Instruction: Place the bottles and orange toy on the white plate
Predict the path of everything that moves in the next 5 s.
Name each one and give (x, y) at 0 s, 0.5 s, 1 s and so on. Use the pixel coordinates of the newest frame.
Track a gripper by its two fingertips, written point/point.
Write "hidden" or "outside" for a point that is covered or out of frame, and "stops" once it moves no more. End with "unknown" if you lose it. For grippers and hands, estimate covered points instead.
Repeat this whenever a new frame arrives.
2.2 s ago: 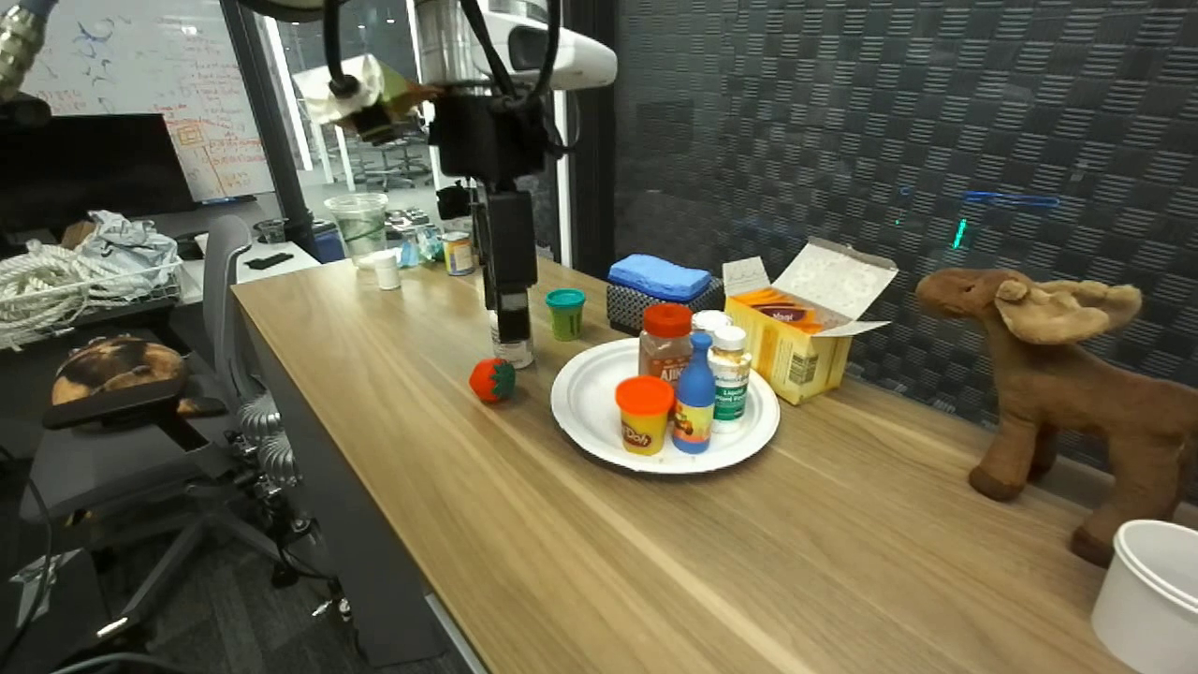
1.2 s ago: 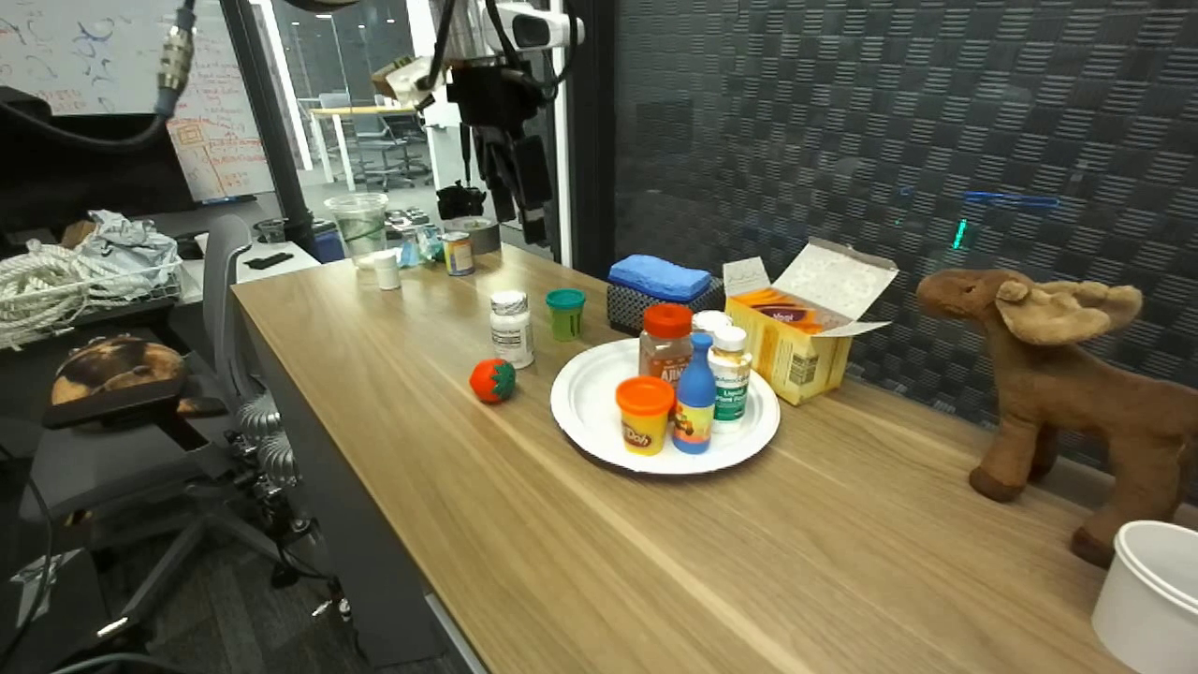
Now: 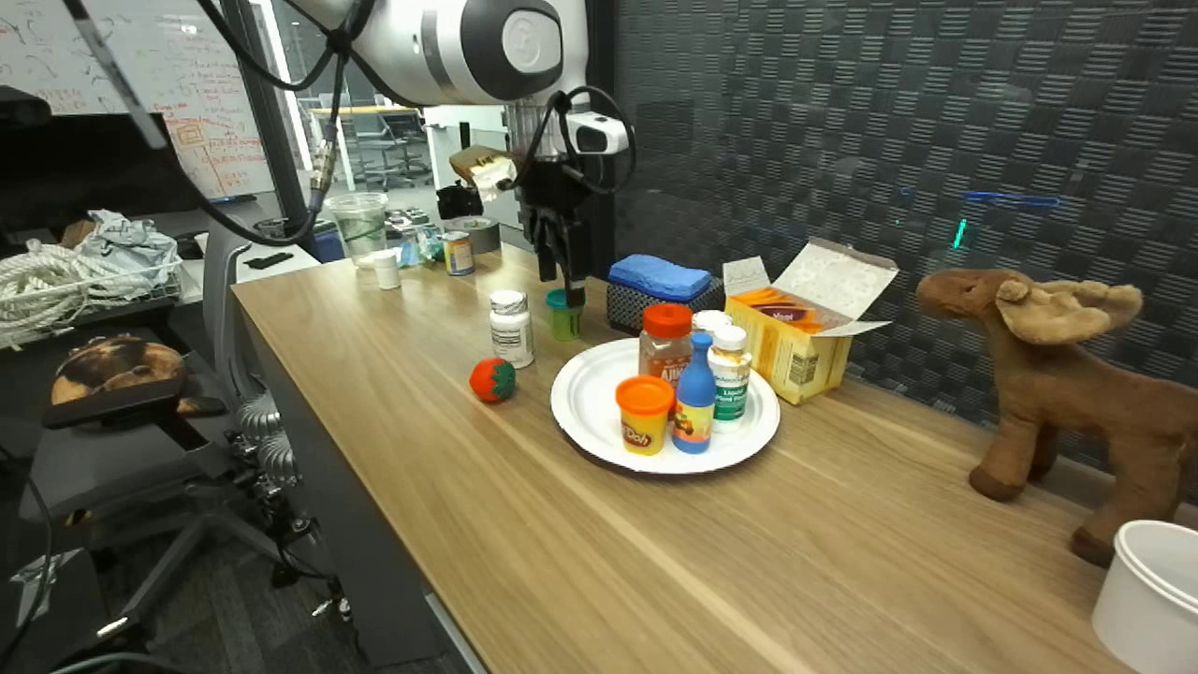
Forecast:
green tub with teal lid: (565, 315) (565, 315) (565, 315) (574, 305) (594, 305) (610, 312) (623, 320) (632, 331) (636, 341) stops
gripper: (576, 305)/(550, 282) (587, 309)/(563, 285) (585, 315)/(571, 301) (589, 307)/(575, 294) (616, 299)/(604, 285) (630, 313)/(629, 298) (635, 319)/(644, 304) (647, 335)/(660, 319) (648, 342)/(661, 327) (644, 342)/(657, 327) (635, 338)/(657, 312)

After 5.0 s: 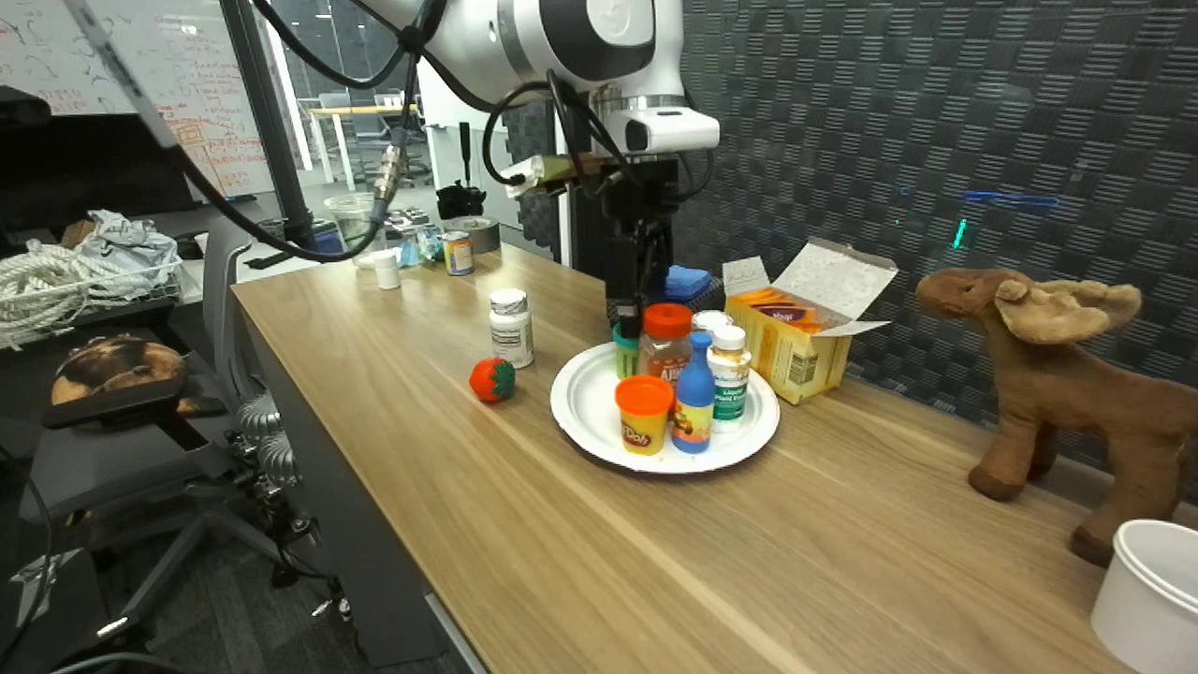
white pill bottle: (511, 330) (511, 330) (511, 330) (511, 330) (511, 330) (511, 330) (512, 327) (520, 321) (544, 324) (569, 326) (595, 337)
gripper: (635, 338)/(657, 312) (625, 312)/(647, 287) (580, 261)/(595, 238) (523, 288)/(515, 266) (510, 301)/(487, 277) (502, 312)/(474, 285) (504, 317)/(483, 297) (509, 311)/(495, 298) (533, 293)/(518, 283) (555, 292)/(540, 282) (585, 320)/(570, 308)

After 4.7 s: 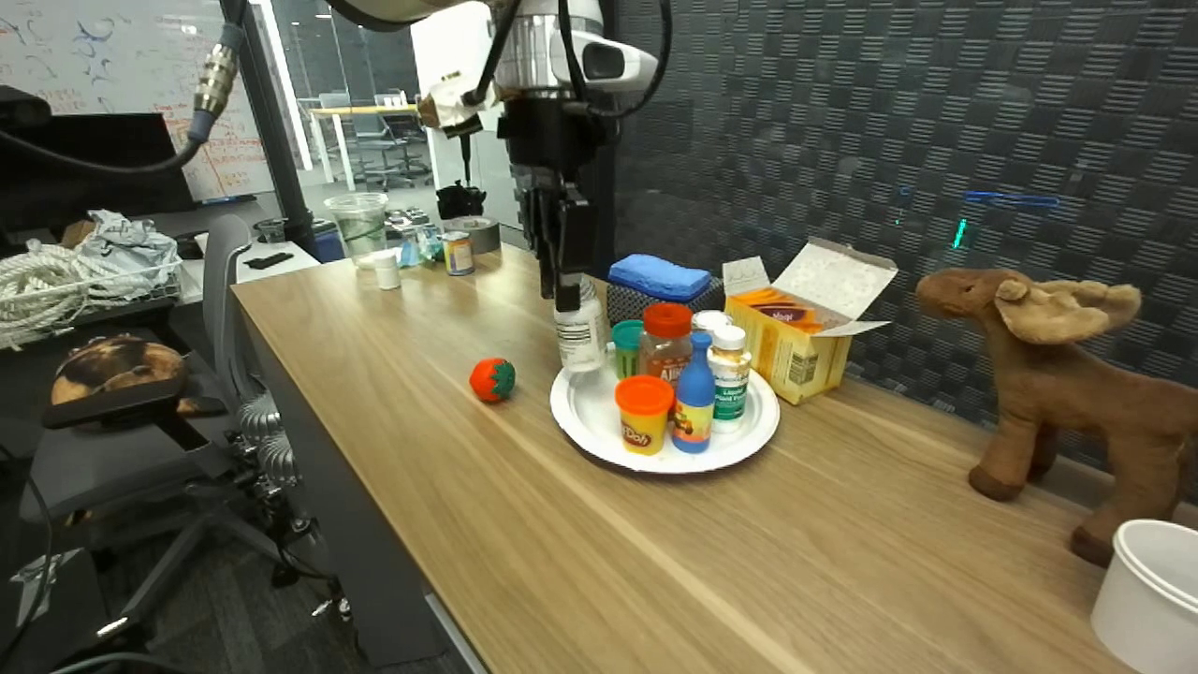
white pill bottle: (580, 328) (598, 341) (603, 348) (609, 349) (612, 354) stops
gripper: (569, 309)/(554, 299) (591, 320)/(577, 308) (596, 332)/(583, 319) (601, 332)/(590, 317) (604, 336)/(594, 320) (604, 345)/(594, 329) (612, 341)/(593, 313) (610, 329)/(590, 294) (571, 353)/(564, 311) (497, 374)/(499, 333) (473, 388)/(477, 347)

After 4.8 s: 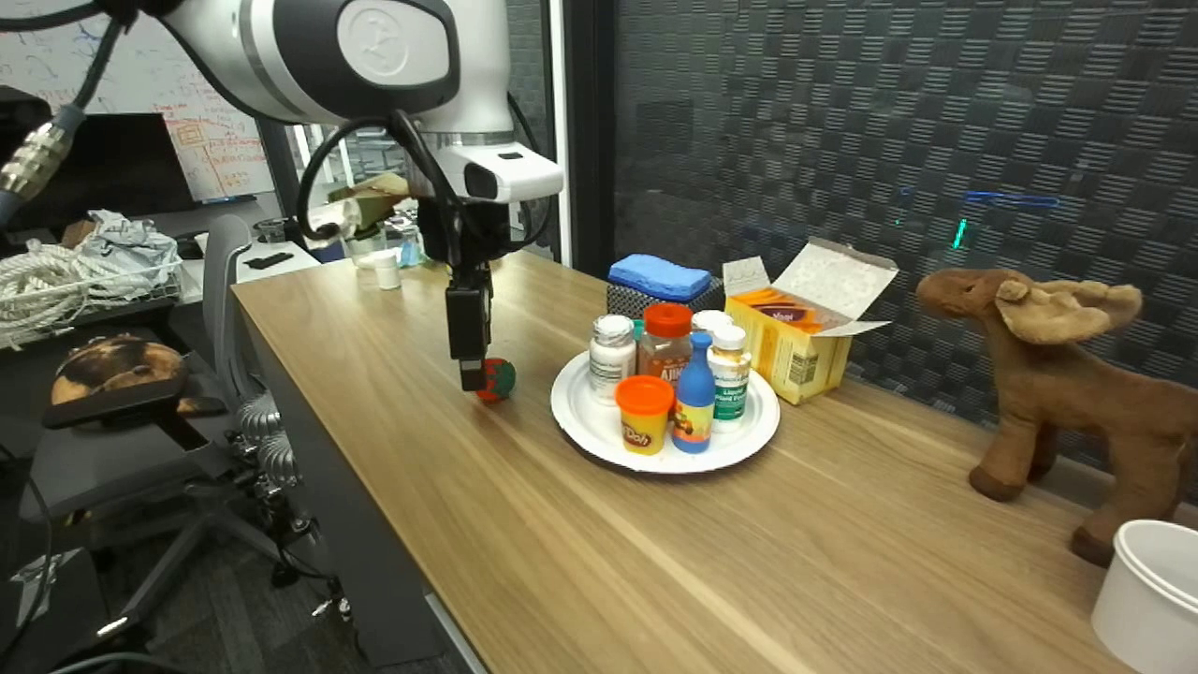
orange plush fruit toy with green leaves: (492, 380) (492, 380) (492, 380) (499, 379) (509, 378) (516, 379) (522, 380) (529, 381) (530, 384) (530, 384) (539, 380)
gripper: (476, 388)/(480, 346) (471, 385)/(475, 344) (469, 396)/(473, 355) (474, 402)/(476, 370) (475, 396)/(475, 386) (477, 391)/(477, 383) (490, 399)/(486, 370) (518, 389)/(510, 354) (537, 395)/(528, 360) (542, 407)/(537, 384) (542, 403)/(538, 383)

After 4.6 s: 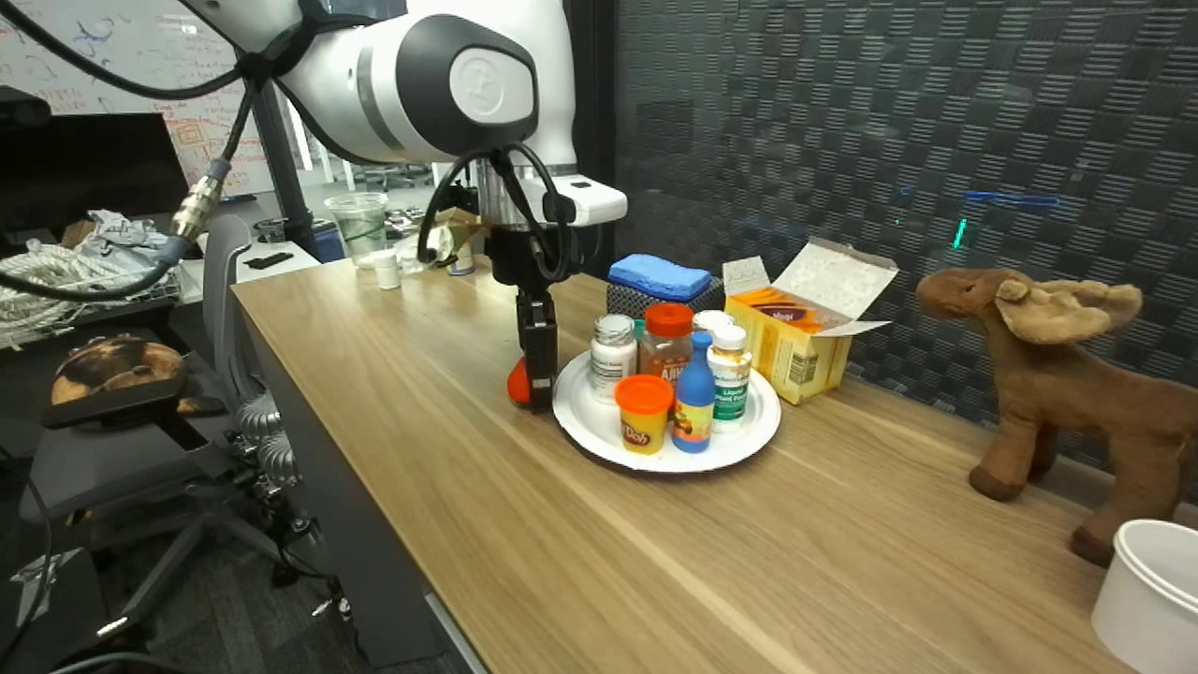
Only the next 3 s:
orange plush fruit toy with green leaves: (530, 384) (542, 378) (554, 373) (573, 375) (608, 399) stops
gripper: (542, 406)/(538, 386) (542, 400)/(538, 380) (537, 383)/(535, 363) (587, 395)/(580, 378) (602, 388)/(586, 359) (593, 368)/(577, 338) (518, 344)/(515, 316)

